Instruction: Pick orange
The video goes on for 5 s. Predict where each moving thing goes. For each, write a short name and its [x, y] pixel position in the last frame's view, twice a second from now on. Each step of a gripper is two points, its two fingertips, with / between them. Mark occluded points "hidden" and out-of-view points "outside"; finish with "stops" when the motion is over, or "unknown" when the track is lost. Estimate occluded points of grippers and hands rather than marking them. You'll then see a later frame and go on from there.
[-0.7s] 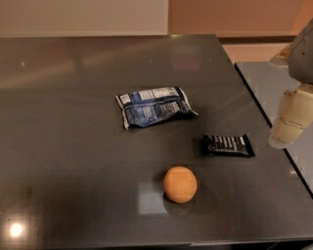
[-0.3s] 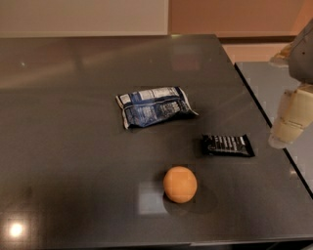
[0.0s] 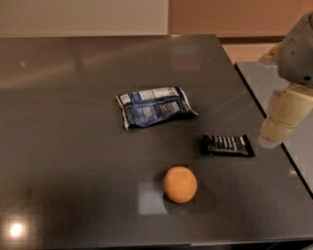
orange: [180, 185] [180, 185] [180, 185] [180, 185] [180, 185] [180, 185] [180, 185] [180, 185] [180, 185] [179, 183] [179, 177]
robot gripper: [258, 62]/[266, 146] [230, 75]/[249, 160] [207, 93]/[237, 184] [185, 113]/[228, 213] [166, 130]/[217, 230] [151, 143]/[208, 237] [145, 149]/[202, 237] [145, 151]/[201, 236] [147, 155]/[196, 230] [153, 166]/[186, 216] [159, 168]/[179, 202]

